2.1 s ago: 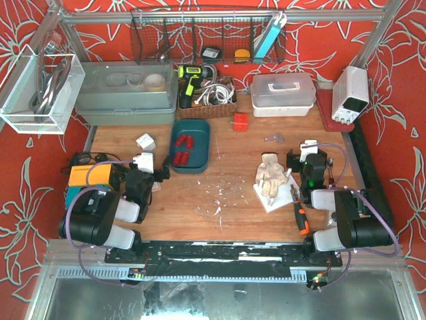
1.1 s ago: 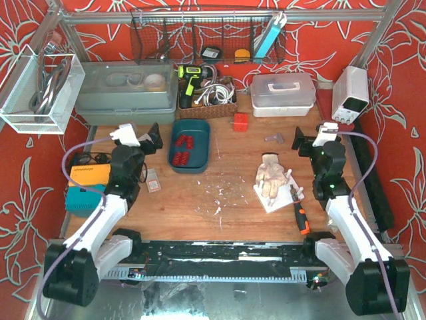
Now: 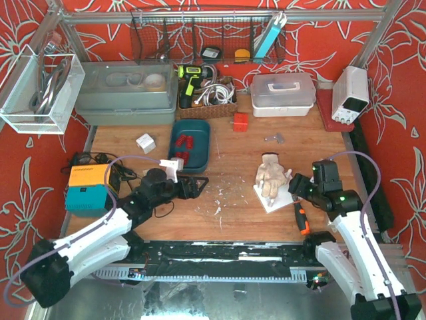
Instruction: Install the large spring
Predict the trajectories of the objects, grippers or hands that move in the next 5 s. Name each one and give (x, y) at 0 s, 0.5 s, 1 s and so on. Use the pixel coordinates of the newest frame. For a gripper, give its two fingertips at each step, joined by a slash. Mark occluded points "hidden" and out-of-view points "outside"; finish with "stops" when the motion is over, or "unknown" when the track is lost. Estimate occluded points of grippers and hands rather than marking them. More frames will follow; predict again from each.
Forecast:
orange and black screwdriver: (299, 211) (299, 211) (299, 211) (298, 212) (295, 213) (295, 212) (304, 199) (313, 176) (307, 155) (300, 152) (298, 154)
robot's left gripper: (191, 178)/(207, 180) (188, 184)/(207, 189) (187, 181)/(206, 186) (187, 184)/(206, 189) (187, 183)/(206, 188) (187, 183)/(206, 188) (190, 185)/(208, 191) (195, 186)/(211, 194) (198, 185)/(212, 196) (197, 183)/(211, 195) (195, 182)/(210, 193)
robot's right gripper: (291, 182)/(311, 192) (293, 196)/(305, 201) (291, 197)/(303, 201) (288, 194)/(297, 196) (291, 195)/(297, 197) (294, 195)/(300, 197) (311, 187)/(317, 190) (323, 166)/(330, 169) (303, 138)/(310, 138) (293, 140)/(298, 140) (289, 140)/(300, 139)

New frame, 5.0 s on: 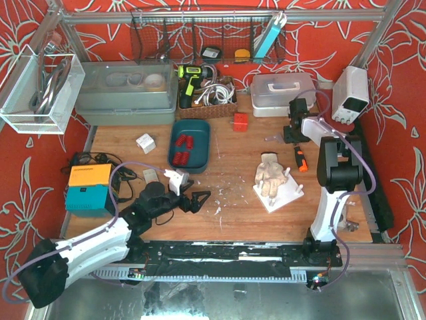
beige work glove: (270, 175) (270, 175) (270, 175) (270, 174) (269, 173) (273, 162) (271, 151) (267, 141) stops
robot's left gripper: (194, 182)/(210, 193) (175, 166)/(197, 169) (181, 166)/(204, 170) (185, 169)/(206, 178) (186, 168)/(207, 177) (185, 168)/(206, 176) (185, 168)/(206, 176) (185, 168)/(206, 176) (180, 166)/(199, 171) (180, 150)/(197, 150) (178, 152)/(188, 151)
robot's right gripper: (289, 139)/(301, 138) (290, 142)/(305, 145) (280, 166)/(295, 173) (277, 174)/(288, 181) (276, 174)/(281, 177) (279, 156)/(280, 157) (271, 124)/(273, 124) (266, 128)/(276, 133) (265, 132)/(287, 138) (262, 154)/(283, 159) (246, 160)/(268, 156)

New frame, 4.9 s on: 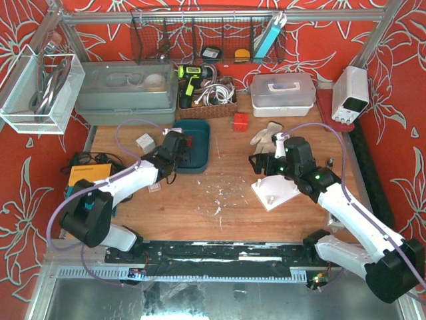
large red spring: hidden hidden hidden hidden hidden (204, 164) (213, 176) (216, 177) (227, 173) hidden hidden
robot's left gripper: (176, 151)/(187, 151) (181, 155)/(190, 156) (181, 159)/(191, 159) (184, 158)/(191, 159) (187, 147)/(193, 148) (204, 165)/(209, 170) (214, 174)/(218, 181) (213, 174)/(217, 182) (197, 162)/(216, 181) (188, 166)/(209, 179) (189, 167)/(210, 180)
robot's right gripper: (250, 158)/(271, 156) (243, 162)/(266, 157) (244, 160)/(267, 156) (245, 159)/(268, 155) (246, 159)/(267, 155) (233, 159)/(247, 155) (213, 175)/(224, 169) (210, 177)/(215, 174) (234, 166)/(241, 164) (283, 161)/(291, 162) (300, 170)/(309, 172)

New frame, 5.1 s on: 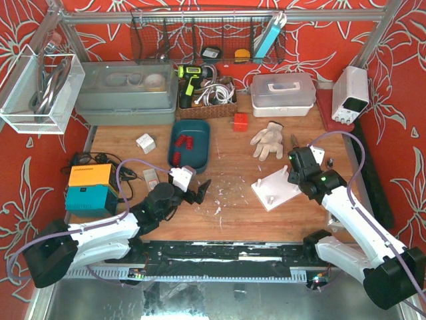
robot's left gripper: (189, 167)/(210, 180) (189, 167)/(210, 181) (189, 167)/(211, 181) (189, 167)/(211, 181) (189, 167)/(210, 181) (181, 160)/(205, 168) (175, 146)/(188, 147) (176, 153)/(184, 153) (177, 151)/(185, 152) (177, 153)/(187, 154) (180, 153)/(186, 154)
robot's right gripper: (300, 170)/(309, 173) (299, 173)/(307, 176) (299, 176)/(307, 179) (296, 179)/(303, 182) (295, 177)/(306, 181) (277, 154)/(300, 159) (250, 162)/(275, 160) stops

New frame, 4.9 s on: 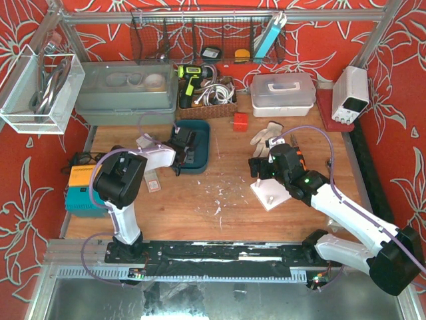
large red spring: hidden hidden hidden (206, 183) (216, 196) (223, 193) (224, 191) (222, 191) (246, 175) hidden hidden
robot's left gripper: (179, 153)/(186, 154) (182, 149)/(189, 150) (195, 160)/(201, 163) (209, 178)/(214, 186) (221, 191)/(224, 200) (226, 187)/(229, 196) (227, 186)/(230, 194) (224, 182)/(230, 195) (213, 173)/(227, 199) (210, 173)/(226, 196) (209, 172)/(225, 196)
robot's right gripper: (250, 160)/(274, 158) (250, 160)/(274, 158) (247, 163)/(270, 160) (227, 167)/(242, 162) (219, 188)/(230, 180) (218, 195)/(227, 188) (218, 192)/(225, 190) (221, 190)/(226, 188) (244, 174)/(251, 172) (276, 158)/(284, 158) (284, 160)/(293, 160)

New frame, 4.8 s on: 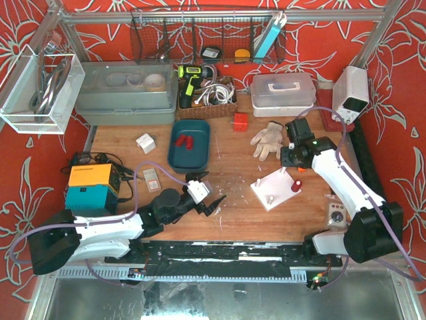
red spring: (190, 143) (190, 143) (190, 143) (190, 143) (190, 143) (190, 143) hidden hidden hidden hidden (199, 149)
robot's left gripper: (209, 173)/(225, 196) (209, 173)/(225, 196) (209, 173)/(225, 196) (207, 173)/(224, 195) (195, 156)/(218, 170) (178, 144)/(190, 145) (187, 145)/(194, 146) (184, 144)/(196, 145) (184, 143)/(194, 144) (186, 146)/(193, 146) (192, 147)/(199, 148)
robot's right gripper: (286, 159)/(294, 159) (284, 160)/(292, 160) (282, 162)/(290, 162) (276, 162)/(290, 162) (261, 152)/(284, 151) (251, 166)/(274, 164) (249, 164)/(271, 163) stops

